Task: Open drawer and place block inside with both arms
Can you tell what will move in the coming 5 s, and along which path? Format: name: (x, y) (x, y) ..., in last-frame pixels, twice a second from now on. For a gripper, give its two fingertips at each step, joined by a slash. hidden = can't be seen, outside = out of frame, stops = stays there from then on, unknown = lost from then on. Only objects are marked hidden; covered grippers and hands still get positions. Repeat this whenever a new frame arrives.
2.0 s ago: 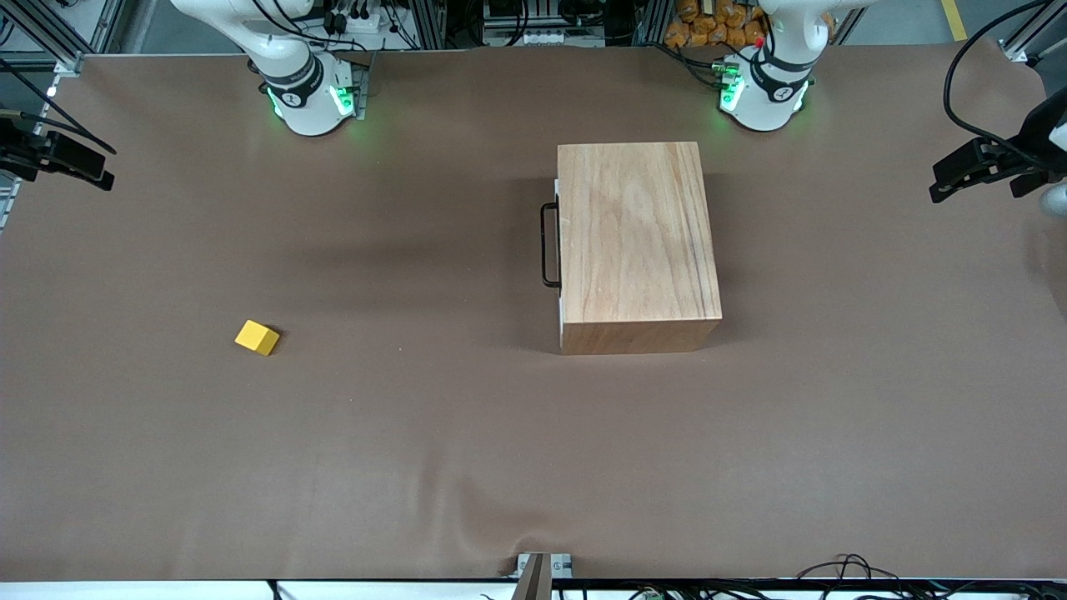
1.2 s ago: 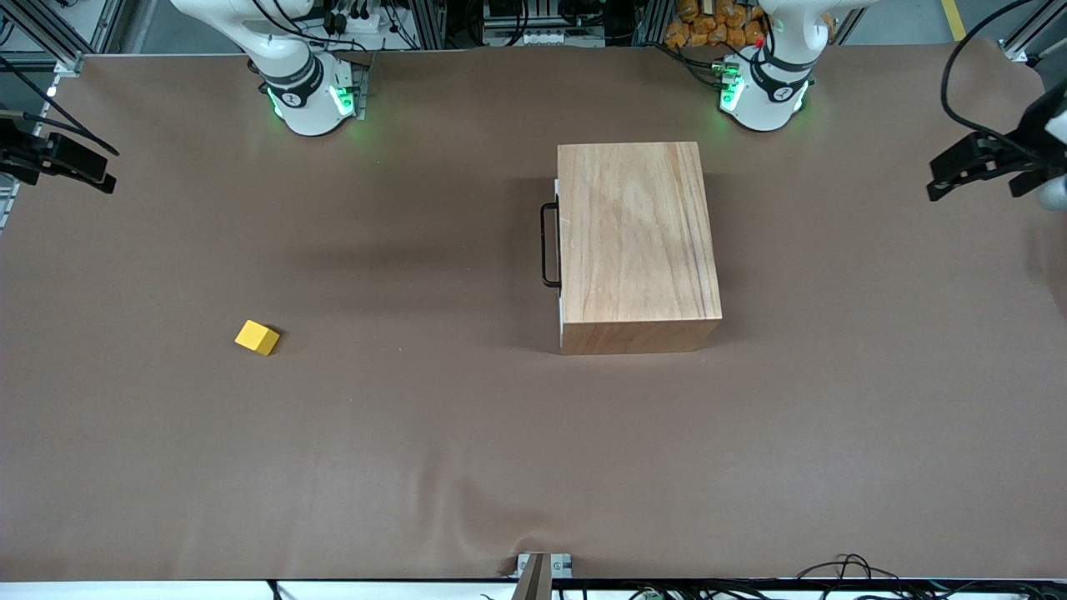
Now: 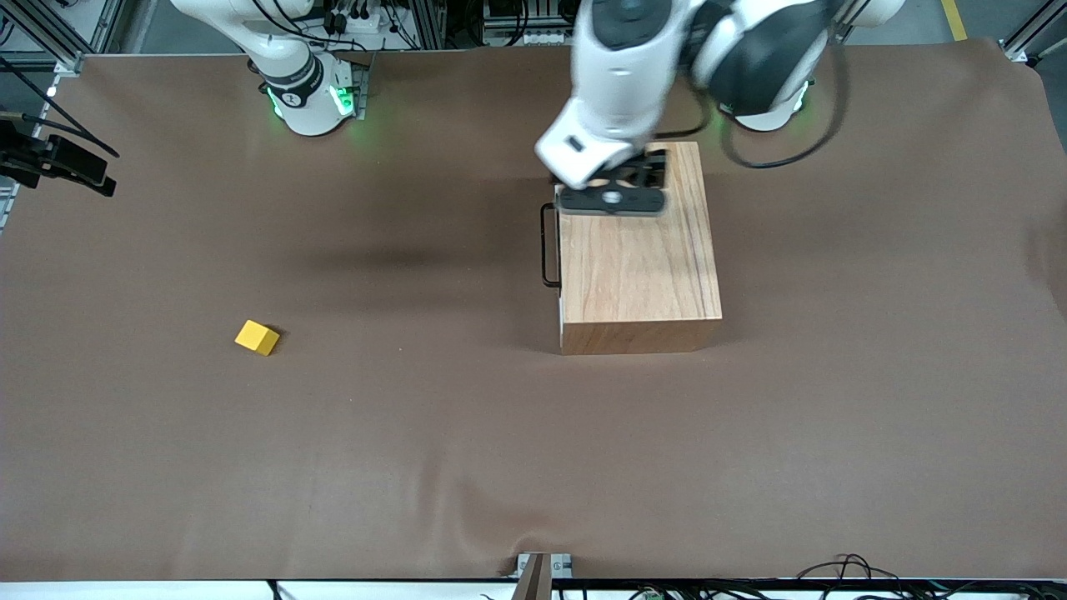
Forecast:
wooden drawer with black handle: (624, 247) (624, 247) (624, 247) (624, 247) (624, 247) (623, 247) (619, 247) (611, 247) (602, 247) (595, 247) (592, 247)
robot's left gripper: (572, 191)/(633, 192) (498, 197)/(551, 192) (486, 228)/(533, 220) (499, 243)/(543, 236) (504, 249)/(546, 241) (500, 254)/(543, 247) (495, 255)/(538, 249) (484, 254)/(528, 250) (476, 255)/(520, 251) (463, 255)/(508, 253) (462, 257)/(508, 255)

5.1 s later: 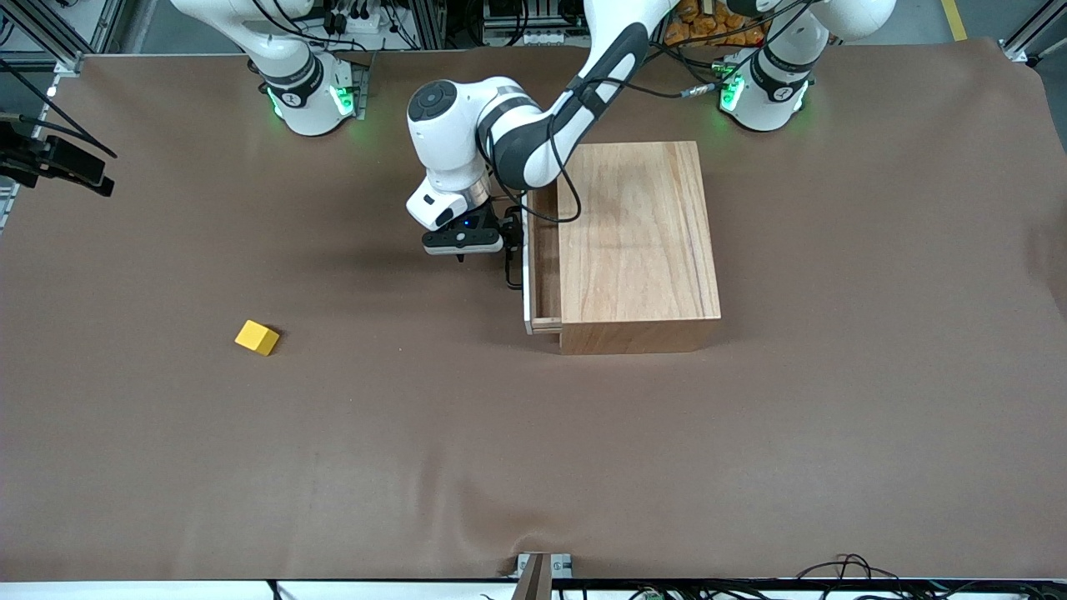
wooden drawer with black handle: (592, 247) (583, 247) (574, 247) (570, 247) (563, 247) stops
robot's left gripper: (461, 257)/(507, 255) (452, 254)/(498, 253) (443, 250)/(489, 250) (439, 251)/(486, 252) (433, 254)/(479, 255) (417, 249)/(465, 251) (427, 241)/(485, 237) (581, 232)/(646, 208) (801, 232)/(871, 202) (914, 229)/(989, 206) (951, 202)/(1022, 193)
robot's right gripper: (38, 181)/(108, 189) (38, 181)/(108, 189) (38, 181)/(108, 189) (38, 181)/(108, 189) (38, 181)/(108, 189) (46, 191)/(114, 199) (95, 244)/(155, 253) (174, 298)/(217, 309) (216, 320)/(251, 334) (229, 326)/(262, 342) (251, 329)/(270, 338)

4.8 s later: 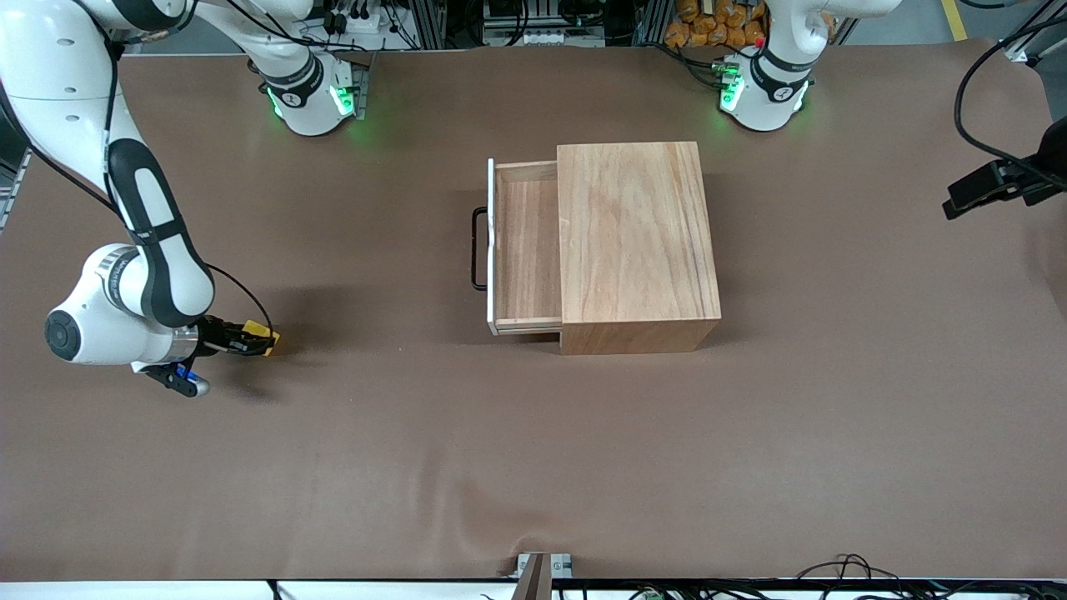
yellow block: (258, 337) (279, 334) (378, 297) (480, 255) (507, 249) stops
robot's left gripper: (950, 213)/(1023, 199) (929, 188)/(997, 184) (926, 194)/(997, 192) (939, 215)/(1013, 212) (930, 221)/(1003, 219) (945, 207)/(1017, 204) (950, 201)/(1023, 197) (947, 200)/(1019, 196) (944, 198)/(1017, 195) (939, 187)/(1014, 185) (934, 183)/(1009, 181)
robot's right gripper: (245, 329)/(270, 341) (256, 323)/(278, 333) (363, 297)/(391, 304) (474, 237)/(504, 240) (499, 233)/(528, 236) (489, 242)/(533, 248) (438, 282)/(489, 296) (288, 312)/(341, 331) (135, 281)/(202, 293) (17, 214)/(92, 223) (18, 198)/(88, 202)

